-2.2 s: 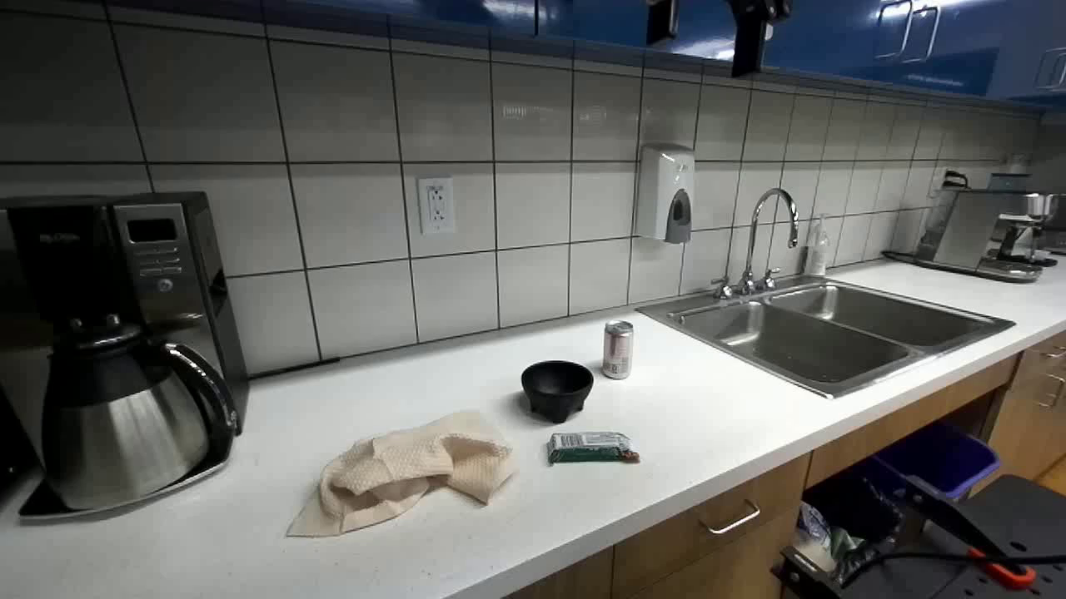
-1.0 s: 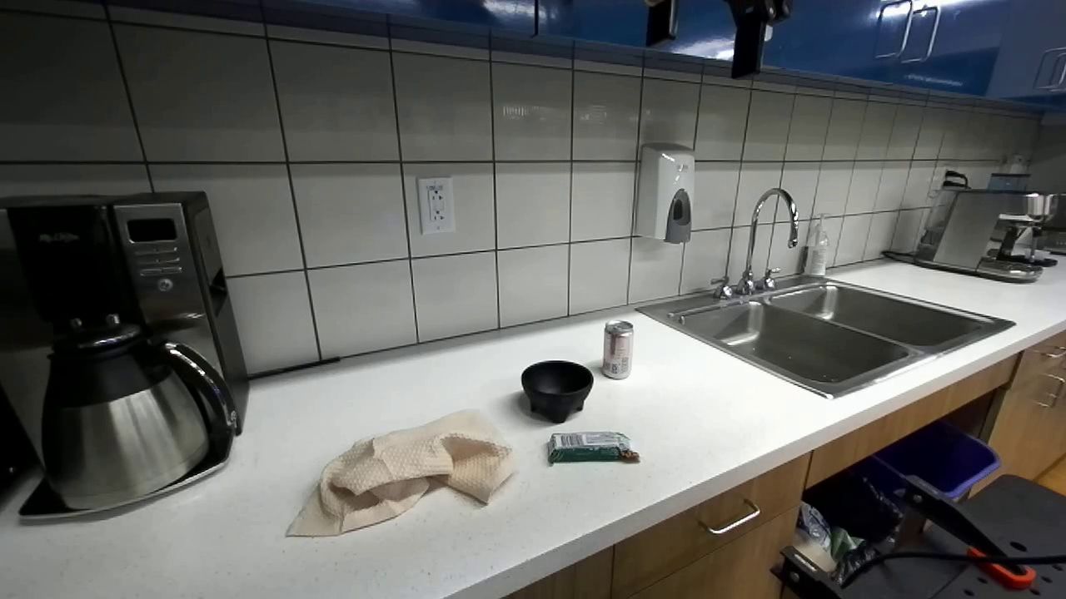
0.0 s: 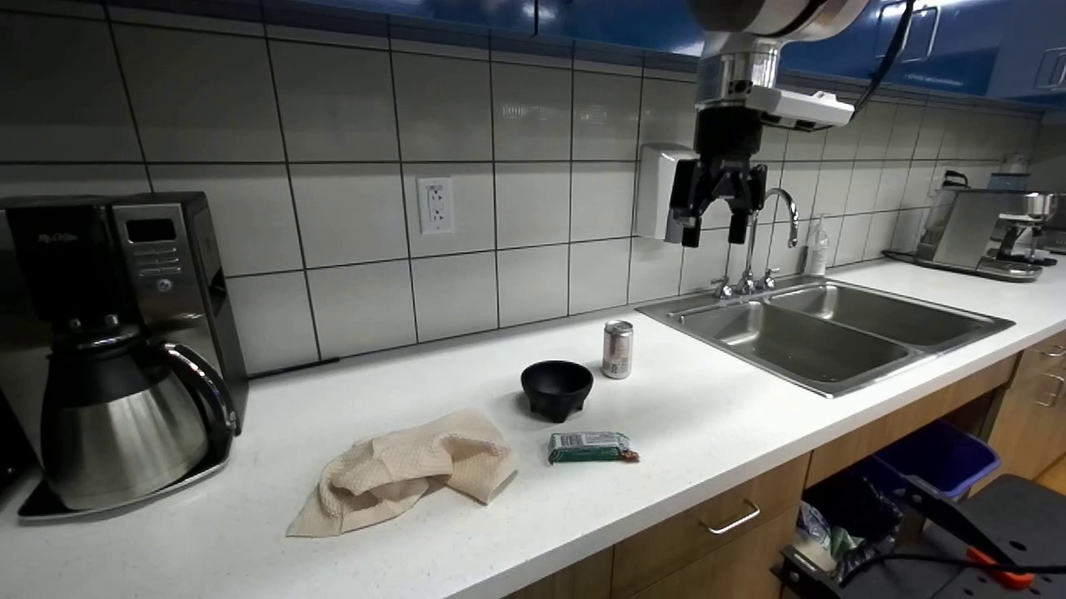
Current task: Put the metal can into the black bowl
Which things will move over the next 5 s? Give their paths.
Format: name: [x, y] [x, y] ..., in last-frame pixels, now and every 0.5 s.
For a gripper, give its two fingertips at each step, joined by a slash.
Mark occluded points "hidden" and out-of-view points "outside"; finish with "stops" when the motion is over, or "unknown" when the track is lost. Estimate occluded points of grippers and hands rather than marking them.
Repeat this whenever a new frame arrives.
gripper: [734, 243]/[694, 247] [712, 280]/[674, 289] [696, 311]/[658, 322] [675, 322]/[636, 334] [655, 328]/[616, 341] [648, 328]/[609, 340] [646, 333]/[608, 345] stops

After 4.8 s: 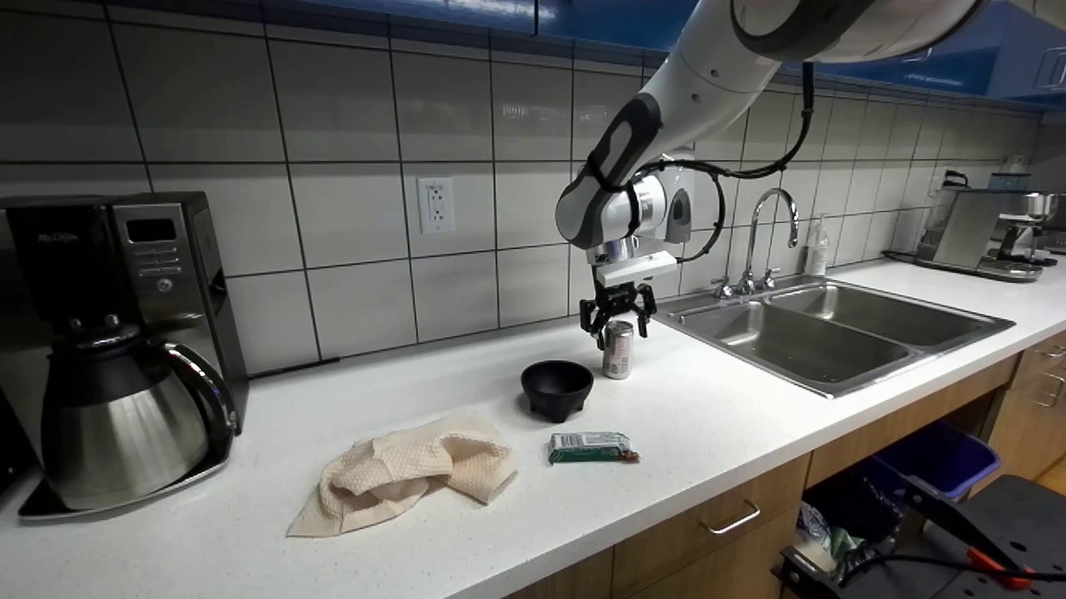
silver metal can: [618, 349] [618, 349] [620, 344] [623, 320] [621, 313] [608, 314] [589, 320] [576, 334] [562, 347] [560, 363] [561, 371]
gripper: [642, 337]/[605, 350] [642, 339]/[606, 351] [635, 343]/[610, 352] [641, 315]/[615, 322] [638, 312]/[611, 318] [625, 311]/[598, 317] [606, 315]/[578, 322] [588, 326]/[560, 335] [576, 340]/[548, 350] [575, 358]/[548, 371] [580, 363]/[550, 378]

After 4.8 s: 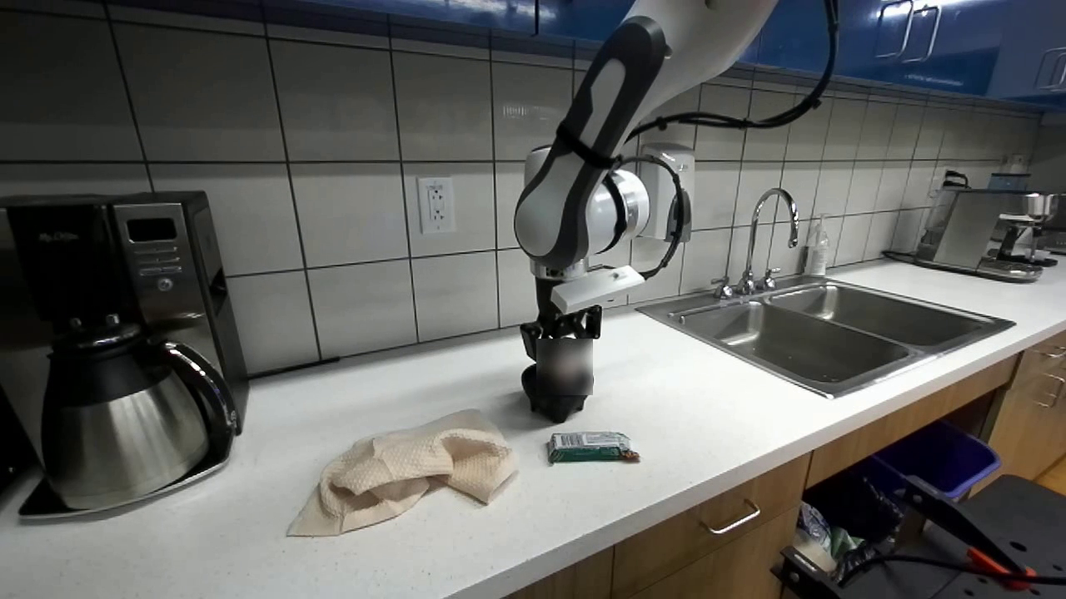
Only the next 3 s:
gripper: [578, 365]/[551, 378] [583, 353]/[542, 372] [587, 326]/[546, 343] [616, 311]/[576, 326] [652, 302]/[616, 318] [670, 301]/[638, 317] [673, 304]/[640, 321]

